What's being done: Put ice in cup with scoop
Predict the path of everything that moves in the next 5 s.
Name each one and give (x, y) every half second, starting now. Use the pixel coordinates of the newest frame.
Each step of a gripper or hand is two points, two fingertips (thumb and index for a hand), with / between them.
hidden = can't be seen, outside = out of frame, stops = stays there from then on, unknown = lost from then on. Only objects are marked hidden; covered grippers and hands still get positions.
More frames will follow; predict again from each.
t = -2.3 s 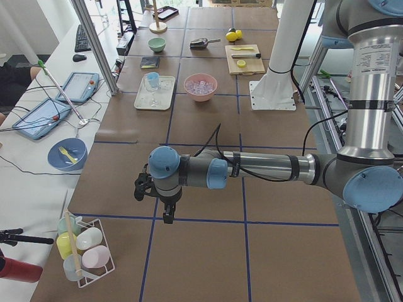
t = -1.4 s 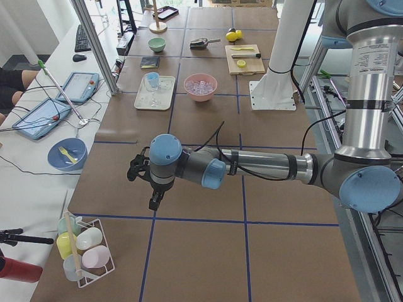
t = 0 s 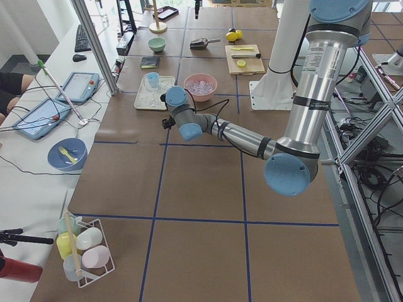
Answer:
metal scoop: (201, 43) (201, 43) (201, 43) (201, 43) (201, 43) (201, 43) (200, 41) (195, 34) (189, 26) (186, 29) (184, 31)
robot's left gripper: (170, 127)/(186, 121) (175, 117)/(191, 112) stops
robot's right gripper: (197, 19)/(198, 14) (206, 30)/(207, 25) (213, 40)/(213, 35) (214, 44)/(215, 37) (215, 45)/(216, 39) (216, 45)/(216, 41) (216, 44)/(216, 43) (212, 39)/(211, 38) (205, 31)/(205, 30) (201, 33)/(200, 32) (198, 33)/(197, 31)

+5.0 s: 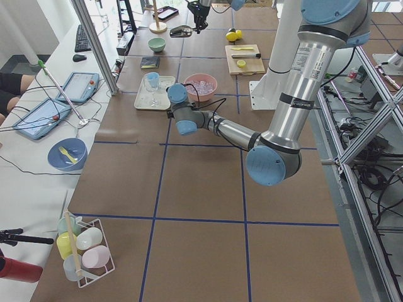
metal scoop: (183, 31) (187, 39) (191, 48) (193, 50) (194, 49) (195, 48) (198, 50) (197, 54) (197, 58) (197, 62) (198, 66)
human hand on the right: outside outside (31, 74)/(35, 77) (36, 69)/(40, 71) (38, 65)/(42, 67) (36, 66)/(39, 68) (35, 68)/(37, 73) (39, 65)/(40, 69) (43, 61)/(44, 65) (48, 58)/(48, 61) (49, 56)/(50, 59)
human hand on the left: outside outside (28, 71)/(33, 74) outside outside (19, 51)/(25, 53) (23, 53)/(28, 57) outside outside outside outside
robot's left gripper: (174, 117)/(190, 113) (175, 116)/(190, 112) (178, 111)/(194, 108) (184, 106)/(199, 104) (190, 102)/(204, 100) (193, 101)/(207, 99) stops
robot's right gripper: (198, 33)/(197, 31) (197, 30)/(194, 28) (201, 41)/(198, 40) (202, 39)/(199, 37) (203, 36)/(200, 34) (204, 35)/(201, 34) (205, 36)/(202, 35) (203, 40)/(200, 39) (201, 42)/(197, 42) stops

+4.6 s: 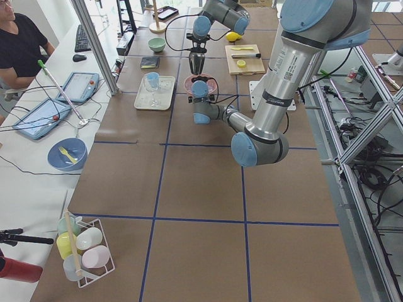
metal scoop: (196, 63) (198, 66) (200, 69) (200, 72) (201, 75) stops
robot's right gripper: (199, 40)/(196, 39) (200, 42)/(196, 42) (201, 45)/(197, 45) (200, 48)/(197, 49) (201, 54)/(198, 54) (200, 58)/(197, 58) (199, 59)/(196, 59) (199, 62)/(196, 62) (199, 63)/(196, 62) (199, 67)/(196, 66) (199, 68)/(196, 68)

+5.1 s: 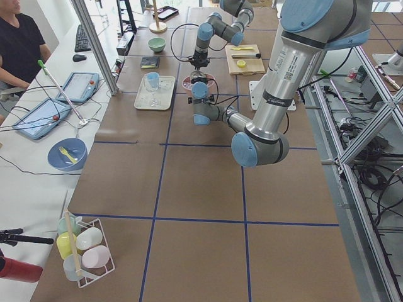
metal scoop: (198, 76) (197, 76) (197, 76) (196, 76) (193, 70) (190, 64) (183, 58) (173, 51) (166, 47) (162, 51) (158, 55)
robot's left gripper: (194, 102)/(208, 101) (194, 102)/(208, 101) (194, 102)/(208, 101) (194, 102)/(208, 101) (194, 102)/(208, 101) (192, 102)/(206, 101) (181, 106)/(196, 104) (160, 120)/(176, 116) (148, 135)/(163, 128) (138, 147)/(154, 137) (141, 169)/(154, 155)
robot's right gripper: (199, 68)/(196, 68) (199, 70)/(196, 70) (199, 70)/(196, 70) (199, 70)/(196, 70) (198, 67)/(195, 67) (195, 61)/(192, 61) (191, 51)/(188, 51) (186, 43)/(183, 42) (179, 43)/(177, 42) (174, 47)/(172, 46) (174, 49)/(172, 47)

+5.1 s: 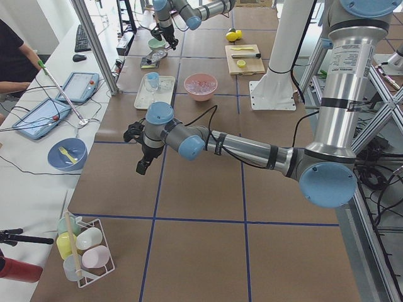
metal scoop: (157, 55) (160, 59) (160, 60) (160, 60) (161, 60) (162, 60) (163, 60) (162, 55) (161, 47) (166, 40) (177, 37)
robot's left gripper: (142, 172)/(154, 157) (148, 181)/(157, 164) stops
robot's right gripper: (175, 49)/(173, 47) (177, 51)/(175, 50) (177, 52)/(175, 50) (178, 51)/(177, 50) (178, 51)/(177, 50) (179, 51)/(178, 49) (181, 49)/(179, 48) (183, 49)/(181, 48) (180, 43)/(179, 42) (185, 29)/(184, 27) (195, 30)/(194, 28)

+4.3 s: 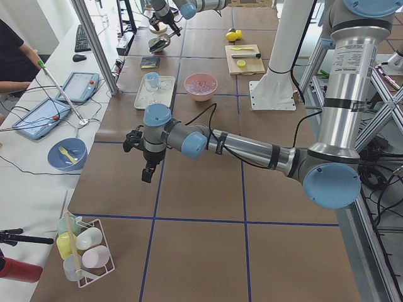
metal scoop: (161, 42) (172, 38) (183, 35) (195, 31) (199, 35) (202, 40) (204, 44) stops
robot's left gripper: (148, 181)/(157, 164) (148, 181)/(156, 164) (148, 181)/(156, 164) (148, 181)/(156, 164) (148, 180)/(156, 163) (148, 180)/(156, 163) (148, 181)/(156, 164) (148, 181)/(156, 164) (148, 181)/(156, 164) (150, 184)/(158, 167) (156, 189)/(165, 170)
robot's right gripper: (180, 35)/(179, 33) (191, 29)/(190, 27) (203, 30)/(203, 28) (212, 33)/(212, 31) (216, 40)/(216, 38) (220, 43)/(220, 42) (221, 45)/(221, 43) (221, 46)/(221, 44) (219, 46)/(219, 39) (207, 31)/(207, 25) (203, 15)/(201, 10)

